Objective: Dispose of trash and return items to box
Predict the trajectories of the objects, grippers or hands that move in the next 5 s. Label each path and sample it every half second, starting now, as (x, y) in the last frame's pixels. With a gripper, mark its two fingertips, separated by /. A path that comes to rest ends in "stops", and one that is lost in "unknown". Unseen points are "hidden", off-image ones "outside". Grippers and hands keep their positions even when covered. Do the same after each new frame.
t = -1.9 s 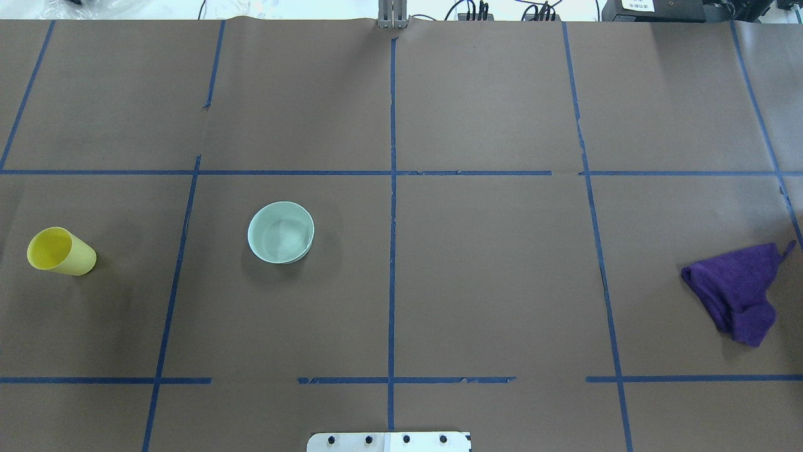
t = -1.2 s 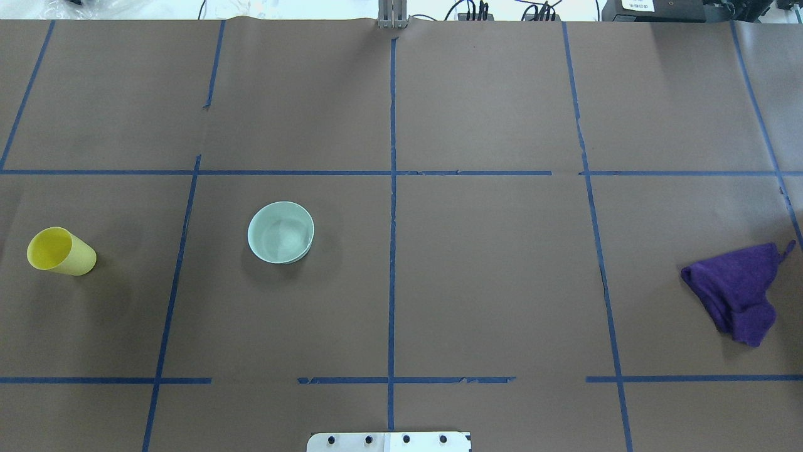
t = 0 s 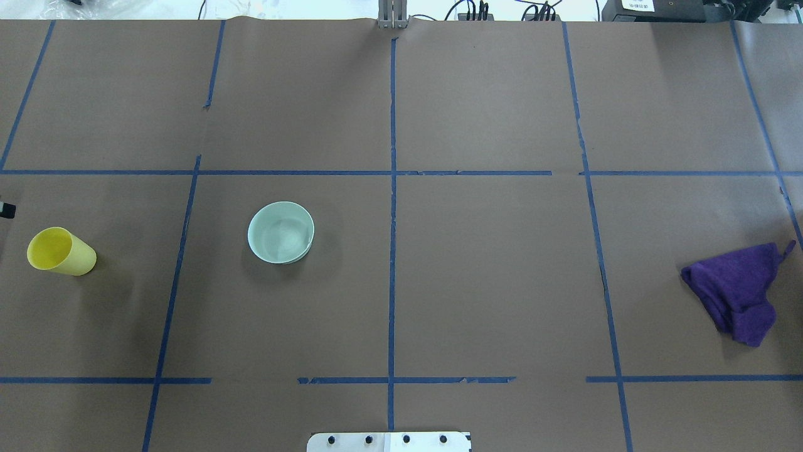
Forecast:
yellow cup: (62, 251) (62, 251) (62, 251) (62, 251) (63, 249) (64, 247) (37, 227) (9, 193) hidden hidden hidden
robot's left gripper: outside/(11, 212) outside/(39, 229) (8, 241)/(52, 242) (17, 248)/(57, 250) (38, 251)/(47, 252) (44, 246)/(46, 246) (15, 227)/(17, 227) outside outside outside outside
robot's right gripper: outside outside outside outside outside outside outside outside (756, 226)/(797, 223) (726, 262)/(765, 254) (716, 287)/(755, 274)

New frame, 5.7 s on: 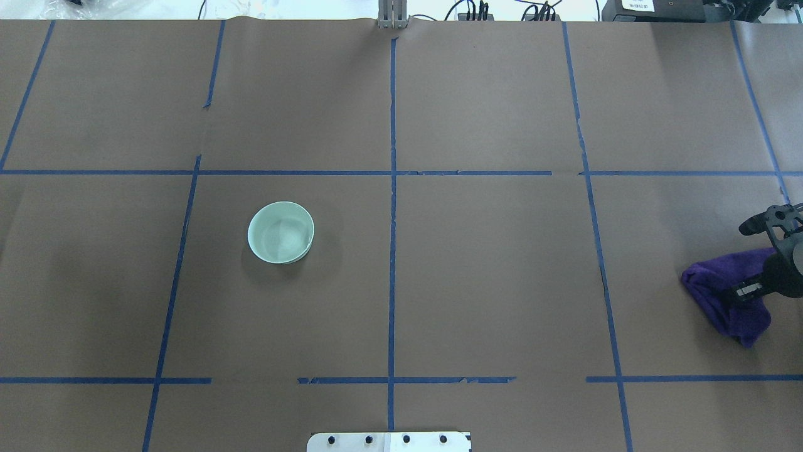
purple cloth: (734, 293) (725, 286) (726, 266) (755, 219) (758, 189) (760, 170) (770, 163) (778, 163) (787, 163) (794, 163) hidden
robot's right gripper: (721, 298)/(747, 289) (726, 288)/(729, 287) (743, 260)/(747, 259) (788, 219)/(791, 219) outside outside outside outside outside outside outside

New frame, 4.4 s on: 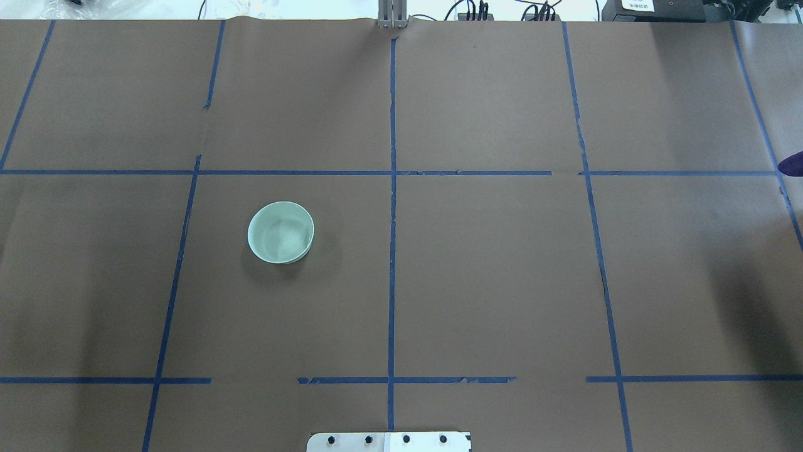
pale green bowl: (281, 232) (281, 232) (281, 232) (281, 232) (281, 232) (281, 232) (281, 232) (281, 232) (280, 236) (265, 211) (216, 160)
robot's left gripper: outside outside outside (27, 170)/(73, 166) (103, 193)/(148, 185) (178, 219)/(223, 207) (215, 237)/(259, 227) (232, 247)/(273, 238) (252, 246)/(261, 244) (249, 231)/(251, 231) (193, 172)/(195, 171)

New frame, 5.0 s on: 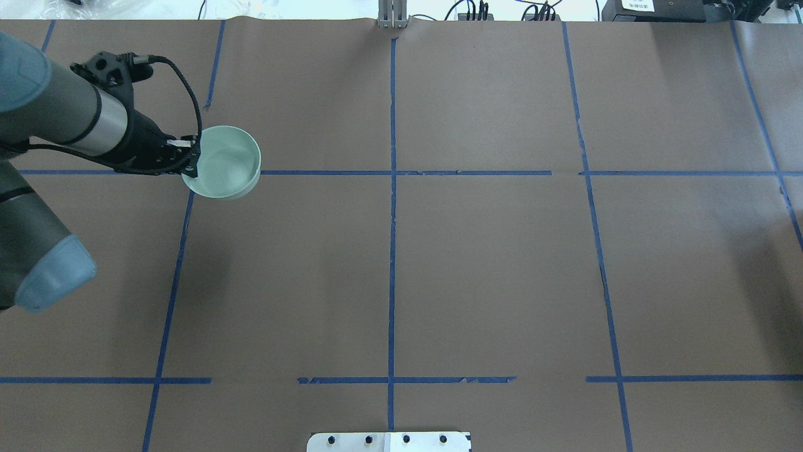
pale green bowl: (221, 162) (127, 126) (18, 100) hidden hidden hidden hidden hidden hidden hidden hidden
robot's left gripper: (197, 175)/(199, 175) (102, 132)/(104, 132) outside outside outside outside outside outside outside outside outside

